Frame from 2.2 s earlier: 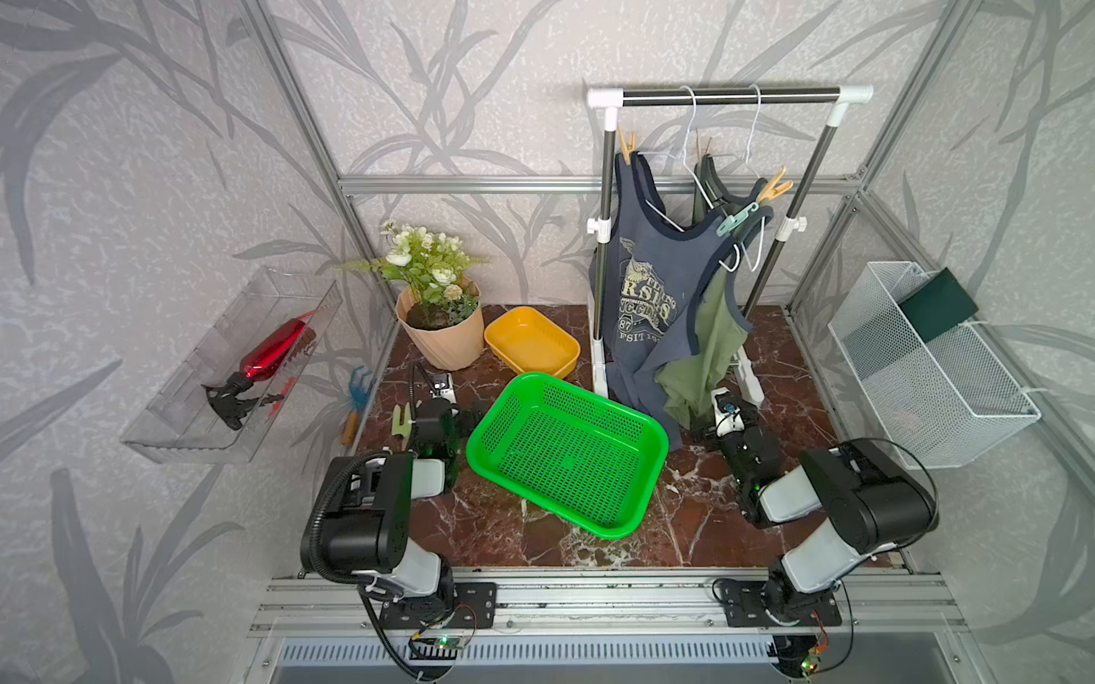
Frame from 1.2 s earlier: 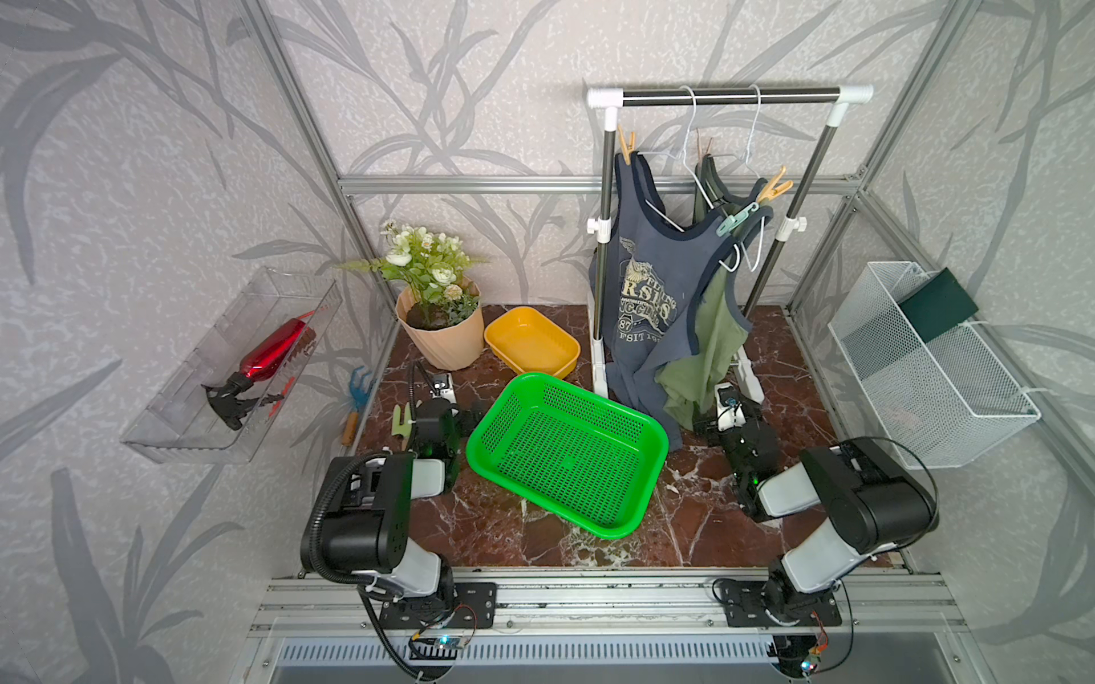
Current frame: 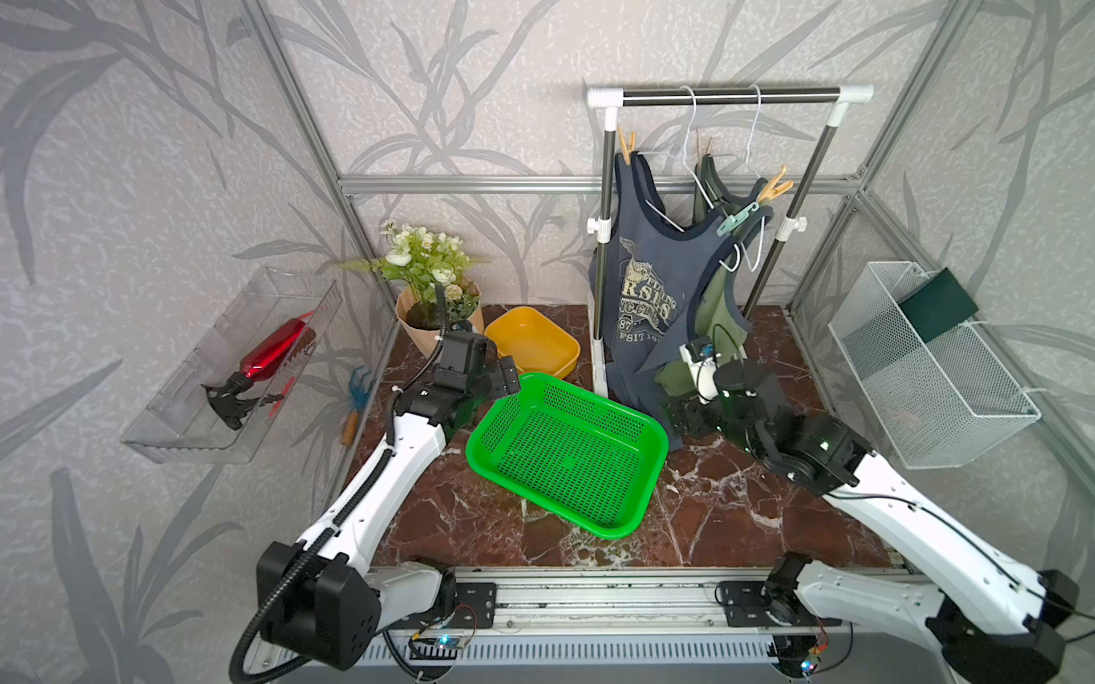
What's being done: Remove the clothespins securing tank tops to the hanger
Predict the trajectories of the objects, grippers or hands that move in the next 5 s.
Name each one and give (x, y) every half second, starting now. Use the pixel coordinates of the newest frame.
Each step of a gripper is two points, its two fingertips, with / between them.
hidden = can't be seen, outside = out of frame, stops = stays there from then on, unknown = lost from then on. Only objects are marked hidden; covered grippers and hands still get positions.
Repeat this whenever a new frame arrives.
orange clothespin: (628, 147) (628, 147) (628, 147) (630, 145) (636, 139) (642, 133) (656, 133) (664, 134) (661, 133) stops
mint green clothespin: (737, 219) (737, 219) (737, 219) hidden hidden hidden hidden (676, 241) hidden hidden hidden
robot's left gripper: (466, 380)/(511, 368) (503, 387)/(546, 382) (513, 405)/(554, 402) (524, 411)/(565, 410) (537, 407)/(577, 408) (543, 397)/(583, 399) stops
robot's right gripper: (662, 397)/(708, 378) (604, 314)/(649, 279) (628, 218)/(677, 186) (660, 182)/(716, 152) (693, 181)/(748, 159) (677, 202)/(702, 190) (682, 196)/(683, 195) (657, 200)/(691, 187) (648, 210)/(687, 195) (666, 207)/(693, 198) (668, 207)/(693, 199)

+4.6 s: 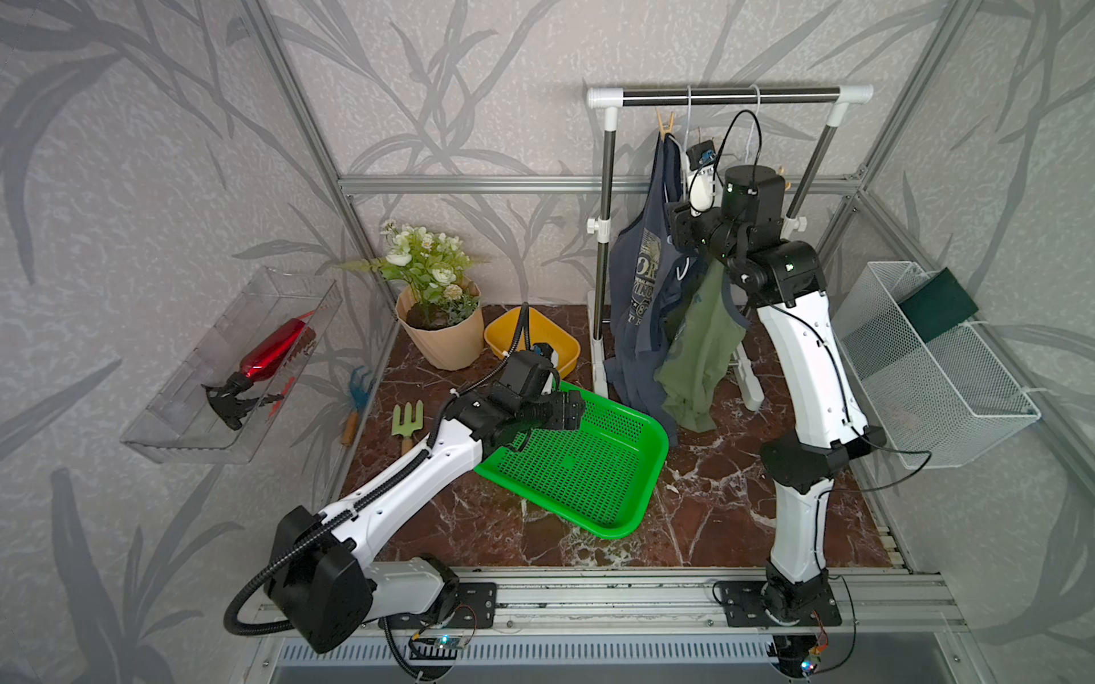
navy printed tank top: (650, 296) (648, 296) (654, 307) (658, 315) (657, 306) (660, 301) (657, 301) (661, 302) (666, 289) (664, 287) (669, 340)
white wire hanger: (684, 190) (678, 190) (685, 194) (690, 197) (687, 196) (690, 195) (690, 196) (696, 195) (707, 183) (701, 198) (717, 260)
orange clothespin: (666, 125) (659, 125) (673, 139) (680, 149) (658, 146) (650, 144) (665, 135) (679, 131) (674, 116) (652, 125) (609, 154)
mint green clothespin: hidden hidden hidden hidden hidden (729, 233) (707, 242) (706, 245) (732, 248) (748, 277) (828, 368)
olive green tank top: (708, 308) (708, 308) (712, 309) (714, 309) (712, 308) (712, 308) (712, 308) (713, 308) (720, 306) (719, 294) (714, 284)
robot's left gripper: (544, 404)/(584, 406) (545, 405)/(584, 407) (546, 405)/(585, 407) (545, 405)/(584, 407) (545, 407)/(584, 410) (553, 400)/(592, 404) (554, 403)/(593, 407) (556, 403)/(594, 407) (558, 401)/(596, 405) (555, 381)/(595, 385) (526, 312)/(577, 317)
robot's right gripper: (668, 206)/(696, 197) (663, 208)/(689, 199) (671, 189)/(697, 178) (674, 187)/(700, 175) (690, 187)/(737, 171) (696, 176)/(742, 164) (677, 194)/(703, 187) (672, 194)/(696, 185) (683, 182)/(708, 168) (677, 205)/(700, 186) (711, 278)/(724, 246)

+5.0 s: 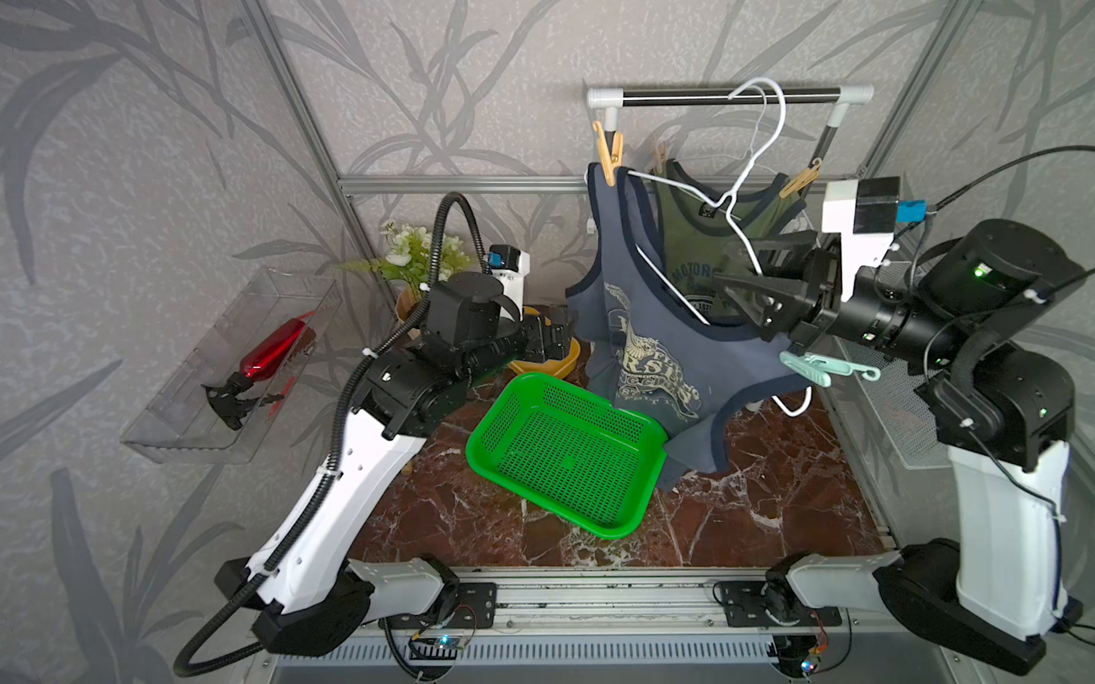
navy printed tank top: (669, 340) (650, 405) (646, 422) (642, 434) (633, 422) stops
white wire hanger: (717, 260) (677, 326) (664, 346) (652, 359) (645, 342) (643, 335) (643, 329) (646, 328) stops
orange clothespin: (609, 154) (571, 258) (558, 291) (546, 315) (541, 303) (534, 306) (529, 304) (529, 303) (532, 303) (531, 307) (540, 305)
mint green clothespin: (828, 368) (788, 408) (776, 421) (765, 426) (758, 398) (763, 383) (764, 372) (768, 369) stops
robot's left gripper: (526, 312)/(577, 317) (497, 319)/(553, 327) (478, 306)/(525, 303) (516, 295)/(532, 288) (537, 296)/(541, 297) (544, 303)/(546, 306) (552, 311)/(554, 316) (552, 316)/(554, 323) (547, 310)/(551, 315) stops
robot's right gripper: (711, 278)/(724, 246) (667, 355)/(672, 330) (656, 377)/(658, 354) (657, 389)/(655, 365) (655, 359)/(650, 341) (658, 352)/(646, 335) (665, 357)/(651, 339) (669, 333)/(655, 320) (671, 342)/(658, 328) stops

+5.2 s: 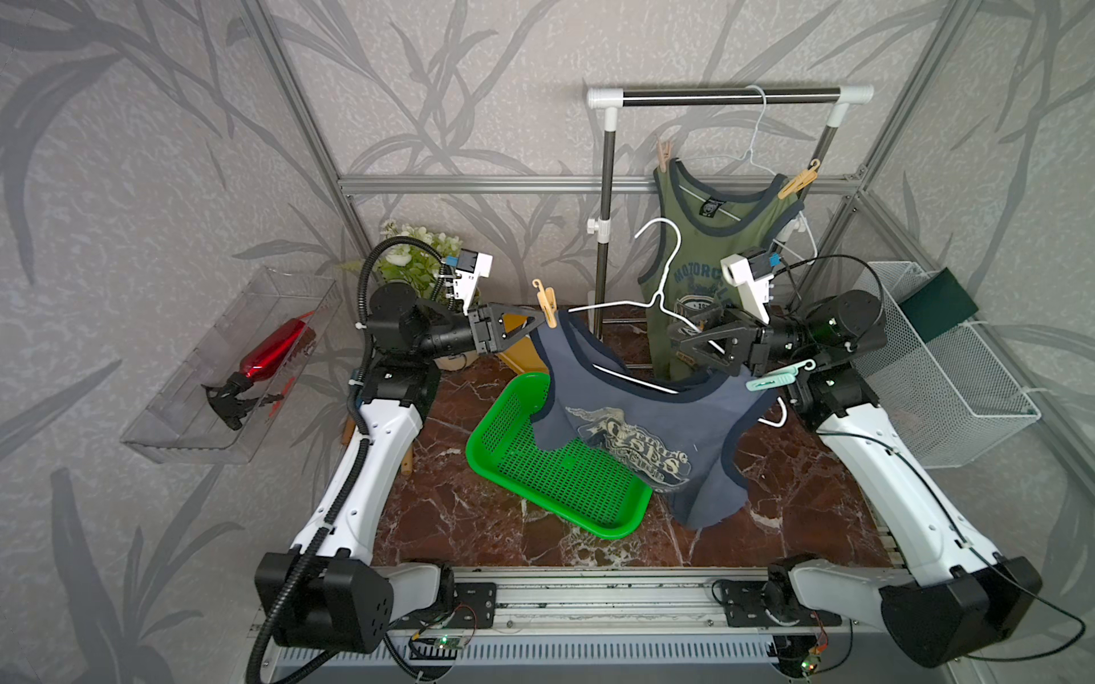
navy printed tank top: (642, 422) (638, 424) (638, 425) (637, 427) (637, 430) (637, 433) (639, 439) (644, 442) (646, 433) (634, 462) (633, 463)
white wire hanger: (657, 332) (645, 333) (643, 334) (641, 338) (641, 345) (640, 353) (643, 362) (652, 365) (664, 357) (634, 404) (628, 414)
orange clothespin: (546, 303) (540, 313) (536, 318) (535, 322) (536, 327) (538, 331) (549, 338) (571, 334) (598, 308) (576, 352) (583, 352)
mint green clothespin: (780, 374) (768, 368) (766, 366) (764, 368) (760, 379) (757, 389) (751, 397) (744, 400) (737, 406) (706, 459) (686, 477)
robot's left gripper: (539, 314)/(542, 316) (541, 302)/(543, 302) (548, 302)/(549, 303) (550, 307)/(551, 307) (549, 309)/(550, 309) (550, 312)/(552, 313) (556, 323)/(562, 324) (547, 323)/(574, 328) (516, 318)/(542, 311) (498, 336)/(530, 318) (524, 357)/(562, 337)
robot's right gripper: (679, 343)/(668, 329) (669, 341)/(655, 330) (666, 342)/(651, 332) (669, 340)/(655, 329) (667, 345)/(655, 335) (659, 362)/(651, 349) (651, 378)/(649, 363) (650, 374)/(649, 363) (651, 369)/(650, 359) (617, 428)/(627, 407) (613, 434)/(625, 409)

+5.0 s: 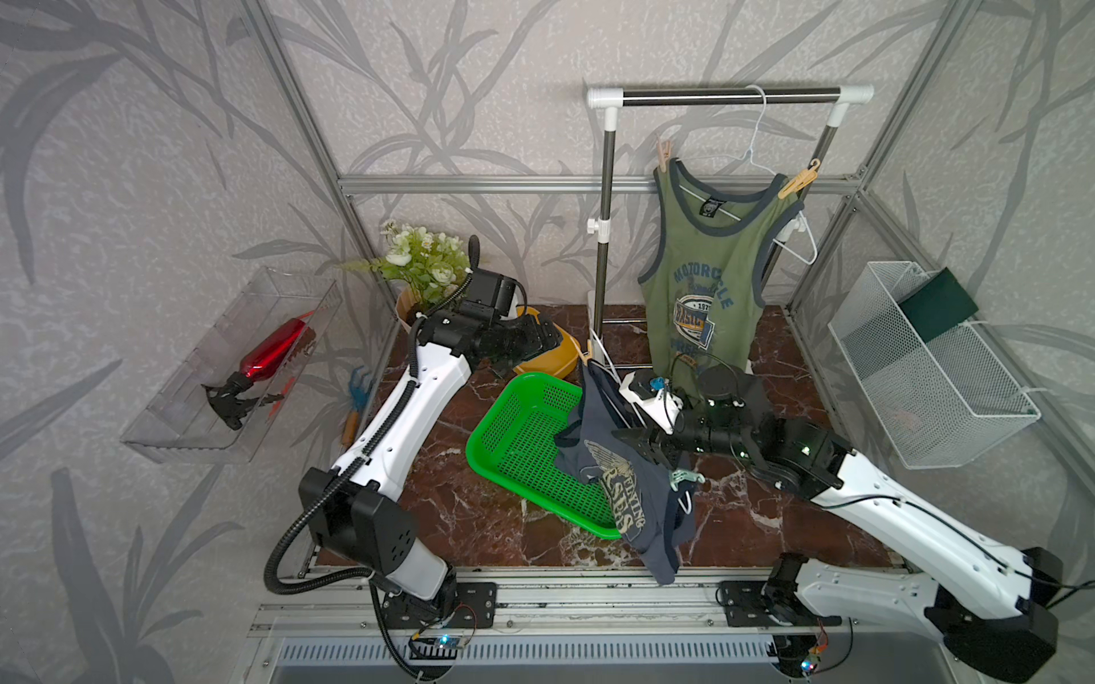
orange clothespin: (583, 352) (567, 356) (556, 357) (568, 354) (568, 354) (568, 354) (567, 353) (550, 339) (544, 338) stops
mint green clothespin: (686, 477) (676, 479) (671, 486) (666, 481) (662, 482) (662, 482) (663, 483) (672, 484) (680, 478) (694, 470) (710, 462)
robot's left gripper: (524, 357)/(562, 337) (547, 346)/(584, 326) (554, 350)/(577, 339) (549, 353)/(575, 342) (555, 349)/(577, 340) (562, 348)/(573, 344) (562, 342)/(571, 338) (548, 328)/(554, 325) (536, 322)/(541, 319) (525, 338)/(546, 328) (514, 321)/(545, 309)
robot's right gripper: (613, 434)/(625, 409) (605, 439)/(615, 412) (598, 441)/(607, 413) (601, 435)/(612, 408) (599, 438)/(609, 410) (598, 439)/(608, 411) (599, 438)/(609, 410) (608, 436)/(619, 409) (617, 427)/(629, 401) (616, 427)/(629, 401) (629, 414)/(640, 389)

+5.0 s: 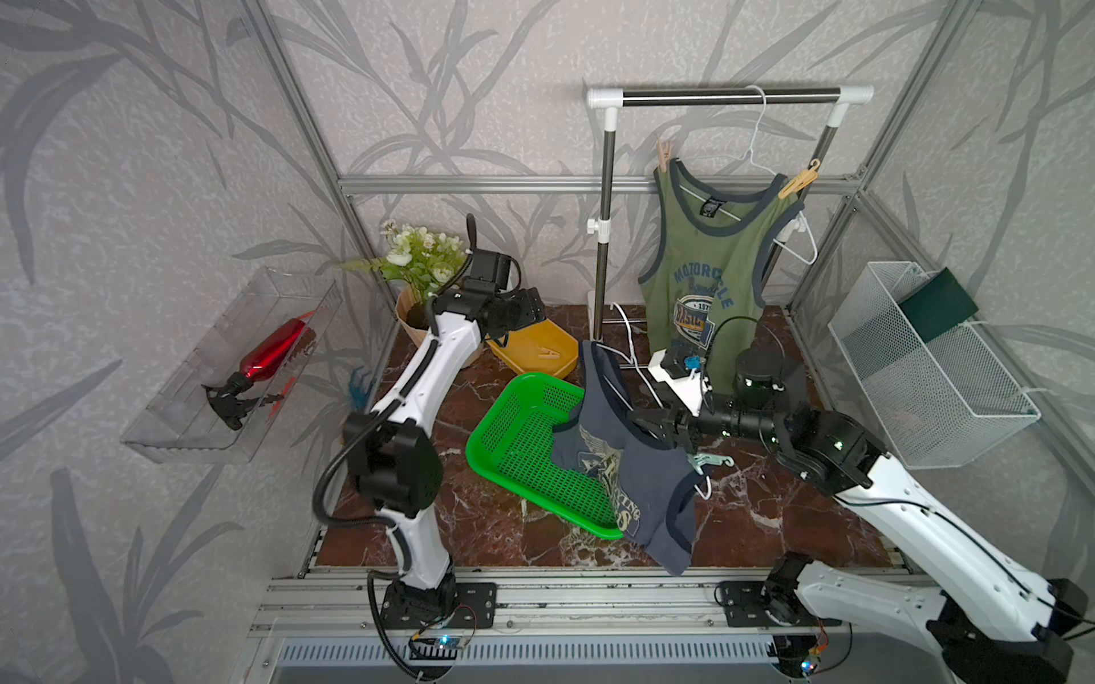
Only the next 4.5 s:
navy printed tank top: (631, 458) (633, 449) (634, 439) (635, 429) (633, 428) (635, 430) (642, 435) stops
white wire hanger: (637, 398) (634, 380) (632, 362) (630, 344) (623, 338) (624, 342) (632, 350) stops
mint green clothespin: (710, 462) (723, 431) (736, 401) (749, 371) (739, 349) (742, 353) (748, 364) stops
robot's left gripper: (514, 321)/(545, 309) (545, 315)/(574, 315) (566, 316)/(582, 324) (578, 321)/(580, 327) (578, 325)/(579, 330) (579, 331)/(580, 335) (570, 328)/(581, 335) (576, 321)/(579, 335) (595, 329)/(590, 342) (607, 346)/(603, 358)
robot's right gripper: (629, 414)/(640, 389) (633, 401)/(636, 380) (645, 373)/(639, 357) (652, 350)/(640, 339) (648, 335)/(634, 330) (648, 339)/(635, 333) (656, 353)/(643, 347) stops

